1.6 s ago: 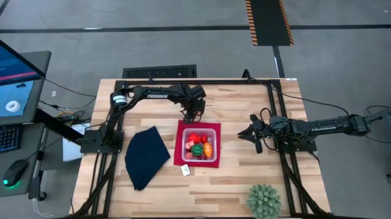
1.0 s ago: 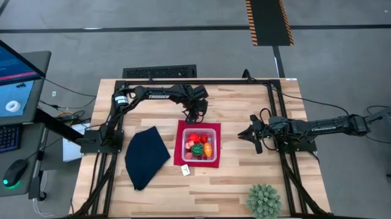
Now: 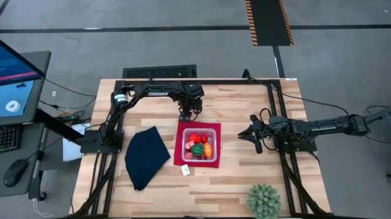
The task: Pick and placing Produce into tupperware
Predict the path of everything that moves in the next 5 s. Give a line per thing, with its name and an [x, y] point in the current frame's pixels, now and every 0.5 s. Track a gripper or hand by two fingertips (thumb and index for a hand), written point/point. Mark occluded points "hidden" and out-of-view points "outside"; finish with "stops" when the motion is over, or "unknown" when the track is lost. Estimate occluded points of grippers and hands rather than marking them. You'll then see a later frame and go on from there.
robot's left gripper: [190, 109]/[189, 115] [188, 110]/[187, 116] [188, 112]/[187, 116] [190, 114]/[189, 115] [189, 112]/[189, 113] [192, 120]/[192, 121] [191, 149]/[190, 150] [195, 144]/[194, 149] [212, 126]/[212, 132] [191, 127]/[190, 135] [165, 131]/[164, 139]

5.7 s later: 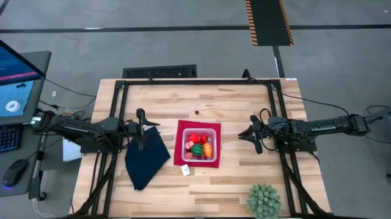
robot's right gripper: [239, 138]/[238, 135] [239, 138]/[238, 135] [237, 136]/[237, 133] [242, 124]/[241, 121] [231, 110]/[232, 108] [210, 100]/[212, 99] [200, 114]/[205, 109] [202, 115]/[205, 110] [201, 118]/[204, 114] [200, 118]/[203, 115] [199, 114]/[200, 114]

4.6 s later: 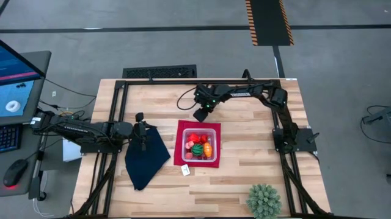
robot's right gripper: [200, 118]/[203, 115] [199, 112]/[199, 112] [196, 121]/[196, 121] [206, 127]/[206, 127] [204, 142]/[204, 142] [206, 142]/[207, 140] [188, 139]/[189, 135] [171, 147]/[169, 143] [172, 134]/[171, 130] [185, 123]/[185, 120] [216, 123]/[216, 119]

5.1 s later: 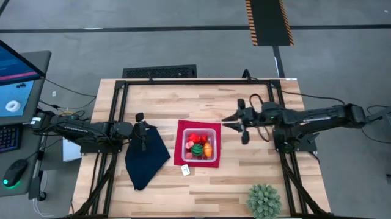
robot's left gripper: [157, 127]/[158, 133] [157, 127]/[158, 133] [157, 127]/[158, 133] [157, 128]/[158, 134] [158, 128]/[158, 134] [155, 143]/[151, 150] [149, 139]/[146, 146] [150, 140]/[147, 147] [152, 135]/[150, 142] stops
robot's right gripper: [221, 124]/[220, 120] [242, 133]/[241, 129] [248, 132]/[247, 128] stops

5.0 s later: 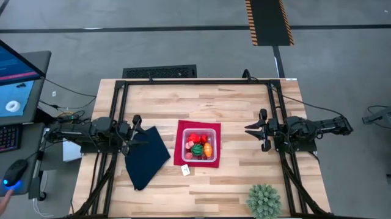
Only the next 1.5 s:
human hand: [12, 190]/[0, 186] [22, 179]/[14, 164] stops

